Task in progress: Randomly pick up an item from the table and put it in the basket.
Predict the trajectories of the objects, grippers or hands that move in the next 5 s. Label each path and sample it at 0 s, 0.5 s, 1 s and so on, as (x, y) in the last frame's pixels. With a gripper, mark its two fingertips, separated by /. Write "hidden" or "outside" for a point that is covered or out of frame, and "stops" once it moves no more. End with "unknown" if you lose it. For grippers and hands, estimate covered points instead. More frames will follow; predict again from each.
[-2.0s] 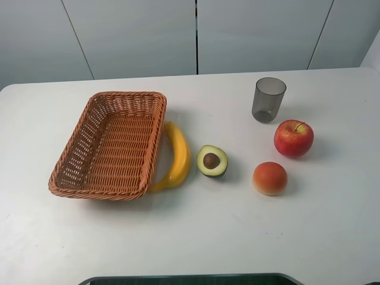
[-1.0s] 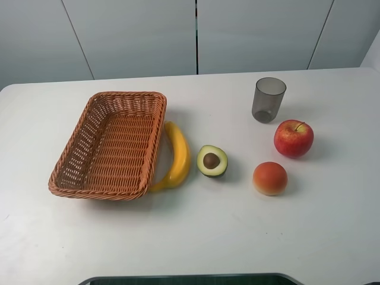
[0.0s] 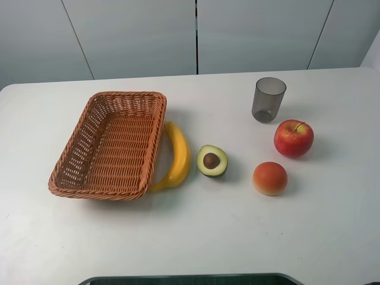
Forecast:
black robot gripper: outside outside outside (312, 150)/(316, 147) (282, 154)/(286, 152) (245, 160)/(248, 157) (216, 164)/(226, 157) (201, 165)/(228, 148) (195, 170)/(229, 150) (197, 175)/(230, 155) (201, 176)/(229, 157)

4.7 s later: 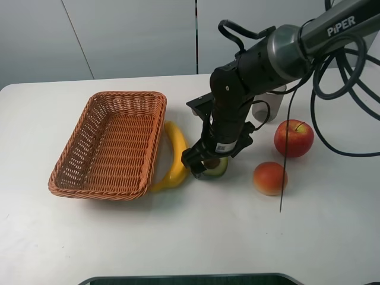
halved avocado with pit: (213, 162) (215, 159) (218, 151) (222, 137) (226, 123) (200, 103) (143, 107) (139, 119) (135, 130) (130, 141) (129, 142)
black robot gripper: (198, 178)/(230, 157) (204, 175)/(228, 158) (208, 167)/(229, 151) (210, 154)/(233, 138) (212, 141)/(236, 124) (183, 120)/(211, 105) (129, 123)/(157, 107) (126, 123)/(161, 109) (123, 123)/(164, 111) (119, 123)/(168, 112) (210, 103)/(261, 101)

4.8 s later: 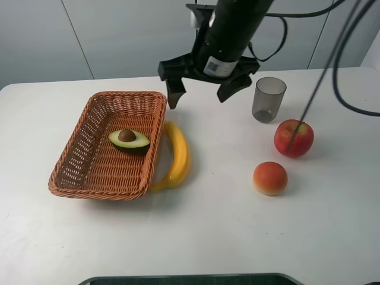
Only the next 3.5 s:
black robot gripper: (172, 109)/(221, 102) (266, 94)/(321, 100) outside outside outside outside outside outside

